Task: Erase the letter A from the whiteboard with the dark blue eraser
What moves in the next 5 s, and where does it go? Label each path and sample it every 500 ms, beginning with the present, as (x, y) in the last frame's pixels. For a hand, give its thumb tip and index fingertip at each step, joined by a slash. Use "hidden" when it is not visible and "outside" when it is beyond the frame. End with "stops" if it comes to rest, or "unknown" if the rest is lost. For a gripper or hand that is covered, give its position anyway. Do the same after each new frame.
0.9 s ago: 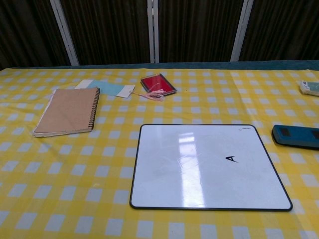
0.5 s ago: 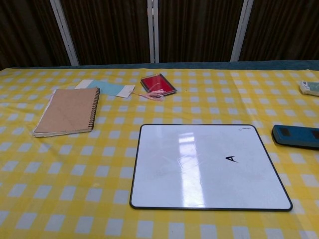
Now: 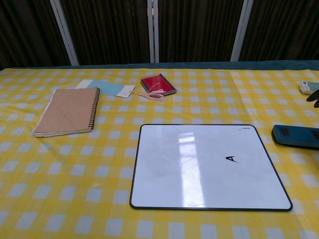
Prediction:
dark blue eraser: (300, 137) (300, 137) (298, 136) (276, 134) (245, 136) (243, 147) (243, 167) (240, 158) (245, 149) (258, 165) (275, 144)
five-fingered robot hand: (318, 138)/(307, 100) (310, 146)/(290, 112) (301, 148)/(280, 121) (278, 144)/(261, 123) (249, 146)/(229, 126) (247, 157)/(228, 138) (250, 178)/(227, 158) (247, 170)/(224, 150) (251, 160)/(230, 141) (267, 176)/(242, 156) (282, 156)/(258, 136)

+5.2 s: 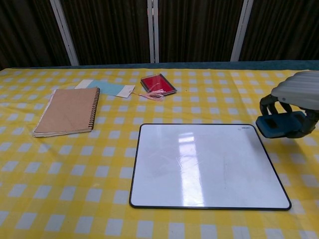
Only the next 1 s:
five-fingered robot hand: (286, 135)/(266, 116) (306, 143)/(267, 100) outside

